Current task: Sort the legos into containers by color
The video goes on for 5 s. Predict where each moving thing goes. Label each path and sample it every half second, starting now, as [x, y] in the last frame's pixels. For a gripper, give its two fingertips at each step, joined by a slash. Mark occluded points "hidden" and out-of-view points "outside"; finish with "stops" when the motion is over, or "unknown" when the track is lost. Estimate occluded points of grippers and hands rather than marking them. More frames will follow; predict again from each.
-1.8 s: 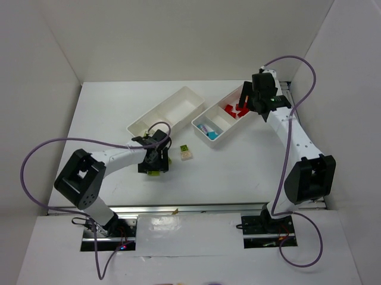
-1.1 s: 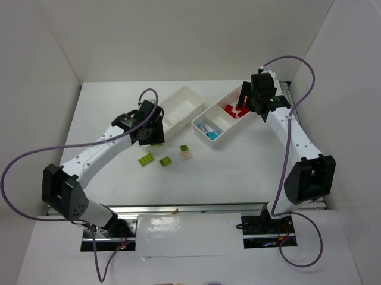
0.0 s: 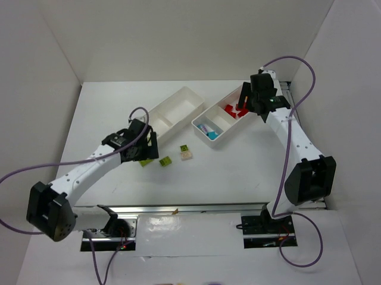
long lime green brick: [146, 160] hidden hidden hidden hidden [162, 159] [174, 146] [152, 135] [142, 139] stops
medium lime green brick: [166, 161] [166, 161] [166, 161] [181, 159] [181, 159] stops
robot's left gripper: [135, 157]/[155, 155] [136, 165]/[155, 161] [139, 163]/[157, 160] [162, 164]/[180, 165] [150, 164]/[169, 164] [157, 158]/[170, 157] [170, 146]/[177, 146] [142, 128]/[149, 126] [141, 133]/[158, 129] [166, 155]/[185, 161] [172, 157]/[187, 163]

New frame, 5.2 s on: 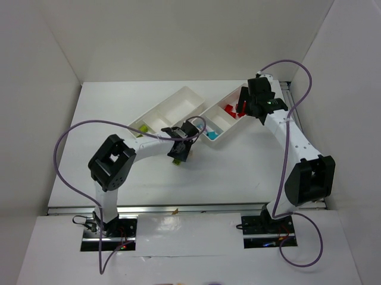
medium lime green brick: [177, 160] [164, 146] [140, 128] hidden hidden hidden hidden [140, 133] stops
small lime green brick: hidden hidden [182, 144] [182, 144] [182, 144] [182, 144] [182, 143] [168, 130] [148, 129] [141, 133] [141, 133]
robot's left gripper: [175, 157]/[182, 160] [171, 137]/[177, 138] [134, 128]/[147, 124] [163, 131]/[180, 132] [176, 142]/[192, 145] [178, 141]/[193, 145] [180, 142]/[187, 144] [174, 125]/[181, 126] [138, 129]/[144, 127] [136, 131]/[152, 126] [118, 103]/[136, 95]
robot's right gripper: [242, 109]/[260, 112] [243, 109]/[260, 112] [243, 109]/[260, 112] [243, 108]/[261, 112] [243, 108]/[261, 111] [244, 110]/[261, 113] [244, 110]/[261, 113] [244, 110]/[261, 114] [241, 111]/[259, 114] [185, 137]/[200, 131] [174, 151]/[189, 141]

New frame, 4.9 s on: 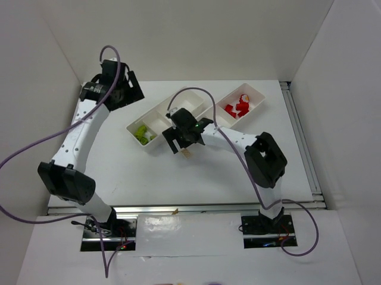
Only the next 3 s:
tan brick: [186, 154] [186, 154] [186, 153] [186, 148] hidden [161, 127] [161, 127]
robot's left gripper: [123, 104]/[141, 96] [117, 112]/[135, 104] [117, 112]/[135, 104] [116, 111]/[133, 104] [109, 110]/[127, 102] [110, 115]/[128, 106] [112, 114]/[129, 106]
robot's right gripper: [174, 149]/[188, 140] [177, 153]/[189, 145] [183, 154]/[188, 151] [173, 129]/[178, 126] [159, 114]/[165, 111] [151, 117]/[166, 108] [219, 92]/[241, 93]

